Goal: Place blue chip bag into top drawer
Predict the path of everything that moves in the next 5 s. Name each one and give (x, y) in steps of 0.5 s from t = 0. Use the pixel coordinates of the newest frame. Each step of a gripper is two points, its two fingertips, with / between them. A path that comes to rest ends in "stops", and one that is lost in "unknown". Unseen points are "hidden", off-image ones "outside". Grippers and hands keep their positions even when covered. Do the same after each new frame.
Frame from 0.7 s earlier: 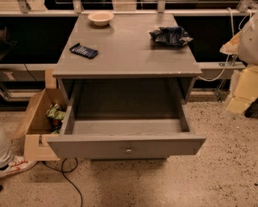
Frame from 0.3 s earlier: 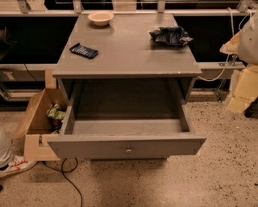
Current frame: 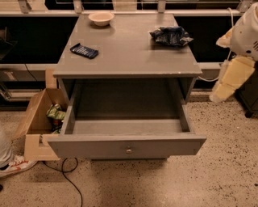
blue chip bag: (171, 36) (171, 36) (171, 36) (171, 36) (171, 36) (171, 36) (171, 36) (171, 36) (167, 36) (164, 37) (166, 39)
robot gripper: (213, 99)/(217, 43) (197, 84)/(211, 39) (191, 79)/(209, 37) (179, 64)/(189, 38) (169, 54)/(178, 35) (162, 49)/(174, 30) (162, 47)/(173, 29) (162, 44)/(171, 28) (162, 40)/(167, 29) (165, 36)/(166, 30) (171, 36)/(173, 30)

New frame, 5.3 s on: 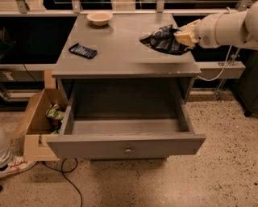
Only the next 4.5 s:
blue chip bag: (167, 40) (159, 51) (151, 62) (143, 77) (135, 92) (128, 104) (122, 108) (122, 108) (122, 108) (123, 112)
robot gripper: (175, 35)/(178, 29) (166, 45)/(170, 39) (158, 56)/(162, 49) (150, 72)/(154, 66) (143, 87)/(146, 82) (135, 99)/(138, 94) (127, 104)/(131, 99) (126, 103)/(130, 99) (126, 103)/(129, 99) (124, 106)/(135, 96)

